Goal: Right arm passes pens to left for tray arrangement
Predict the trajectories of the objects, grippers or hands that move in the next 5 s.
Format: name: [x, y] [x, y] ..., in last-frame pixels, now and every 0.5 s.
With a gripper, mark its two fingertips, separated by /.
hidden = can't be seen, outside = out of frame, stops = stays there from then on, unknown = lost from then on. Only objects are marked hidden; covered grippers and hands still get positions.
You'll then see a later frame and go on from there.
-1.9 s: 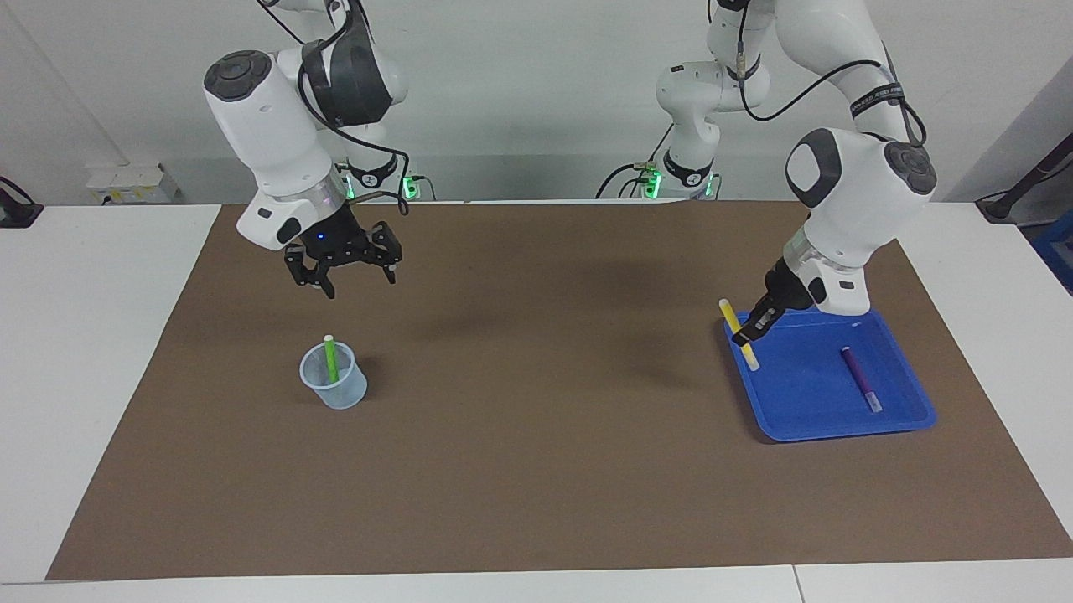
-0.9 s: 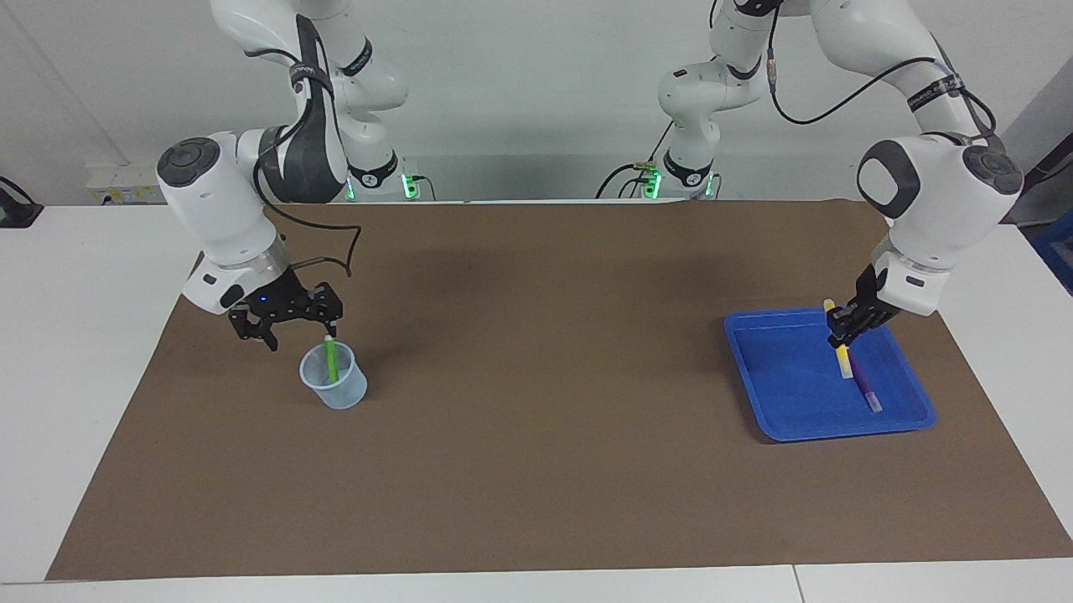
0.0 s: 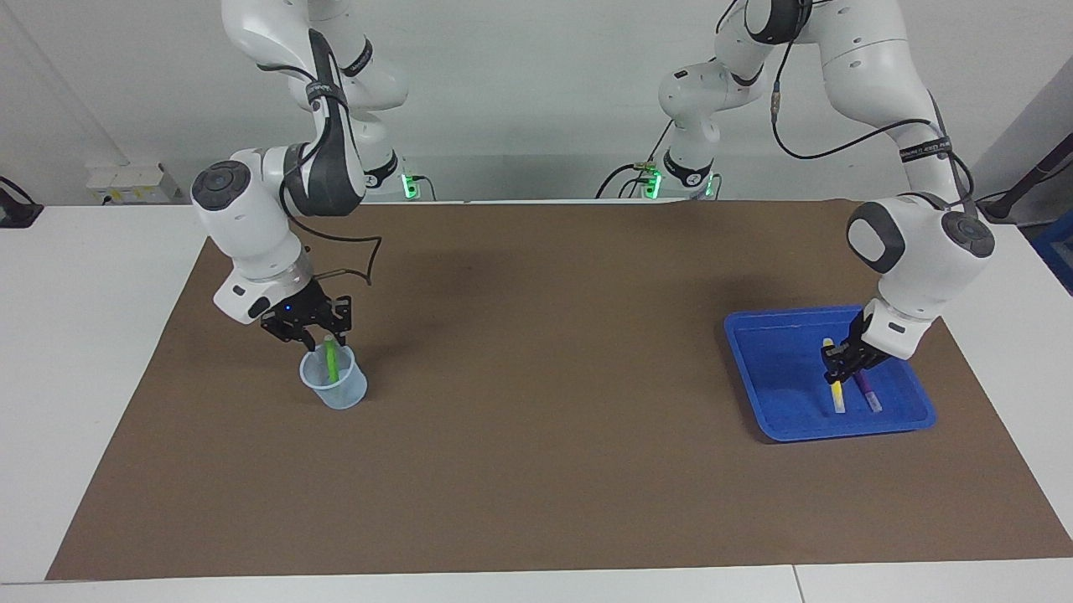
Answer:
green pen: [334, 370] [334, 370] [334, 370] [334, 368] [331, 360] [314, 323] [334, 292] [423, 293] [504, 288] [544, 277] [548, 274]
robot's left gripper: [833, 381]/[840, 380] [841, 382]/[849, 381] [842, 384]/[849, 382] [829, 383]/[851, 379] [820, 384]/[841, 379] [794, 367]/[814, 357] [722, 360]/[737, 342] [649, 344]/[659, 320] [593, 334]/[597, 308] [568, 330]/[568, 303] [560, 323]/[562, 298]
robot's right gripper: [315, 348]/[343, 343] [319, 347]/[342, 343] [323, 346]/[339, 343] [325, 345]/[335, 343] [319, 339]/[330, 337] [298, 297]/[309, 295] [315, 257]/[325, 255] [407, 261]/[416, 259] [495, 259]/[503, 257] [531, 244]/[539, 243] [535, 242]/[544, 241]

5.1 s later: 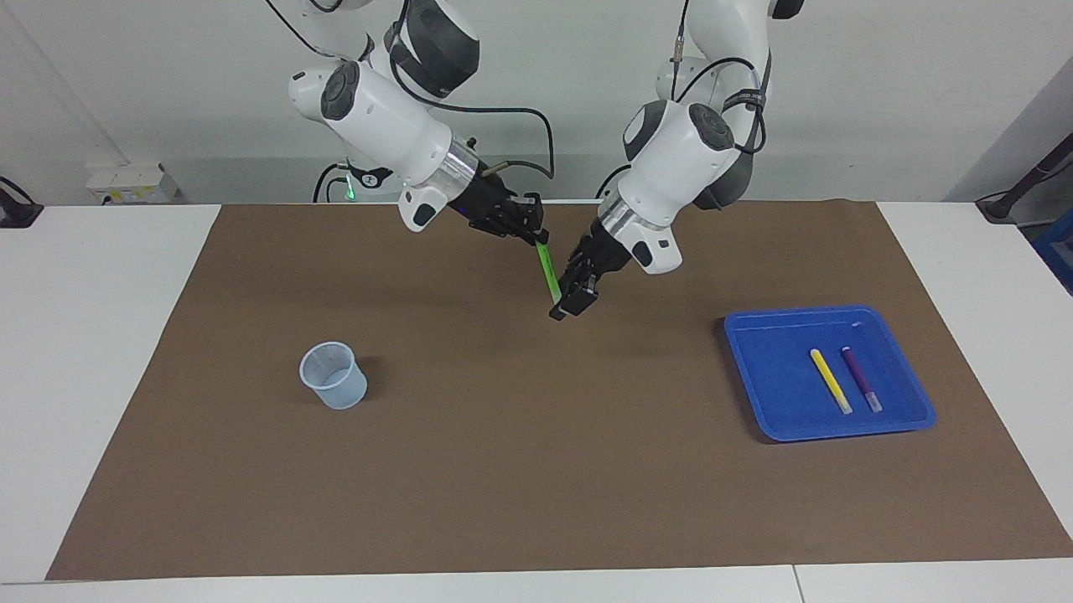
green pen: [548, 273] [553, 271] [553, 271] [555, 270] [554, 268] [584, 278] [636, 293] [700, 299] [757, 306] [786, 317] [791, 346]
robot's left gripper: [555, 317]/[559, 291] [549, 299]/[556, 275] [551, 283]/[558, 263] [554, 278]/[556, 271] [554, 278]/[556, 271] [566, 283]/[569, 277] [636, 301]/[640, 296] [698, 308]/[703, 303] [759, 312]/[766, 309] [785, 320]/[793, 318] [788, 353]/[796, 352]
robot's right gripper: [538, 241]/[546, 240] [542, 240]/[550, 238] [542, 240]/[550, 238] [539, 242]/[547, 241] [536, 243]/[550, 240] [474, 248]/[521, 240] [328, 265]/[379, 257] [255, 260]/[311, 259] [251, 242]/[308, 240] stops

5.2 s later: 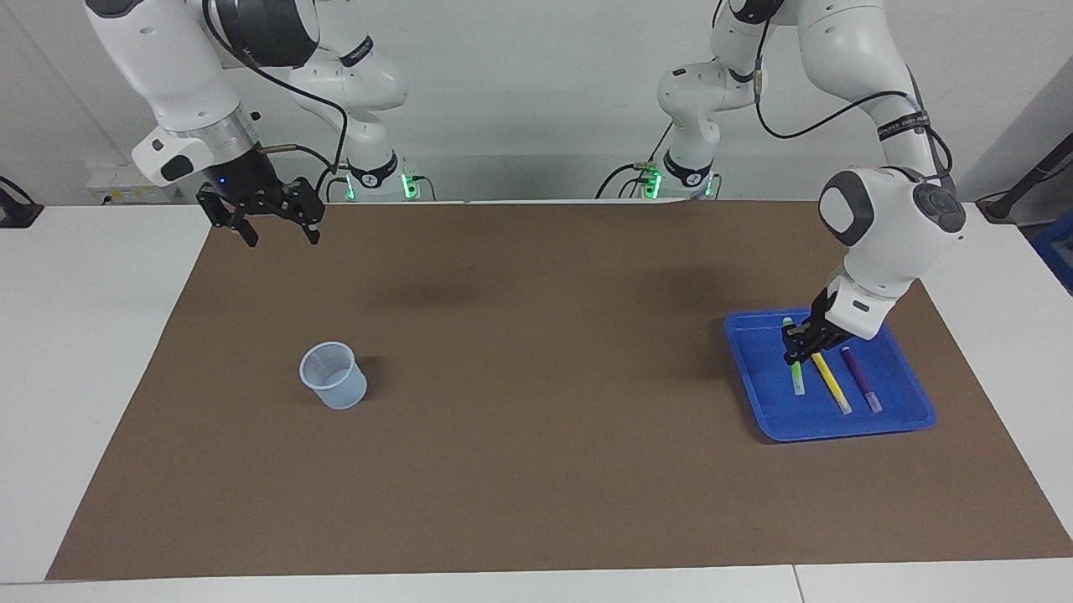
green pen: [793, 357] [797, 376] [792, 385] [772, 390] stops
robot's left gripper: [791, 363]/[799, 362] [792, 389]/[800, 388] [789, 391]/[797, 390] [783, 390]/[800, 388] [787, 383]/[805, 381] [793, 346]/[835, 341] [806, 264]/[852, 259] [802, 222]/[850, 218] [787, 233]/[835, 229] [782, 236]/[830, 231] [780, 240]/[827, 236]

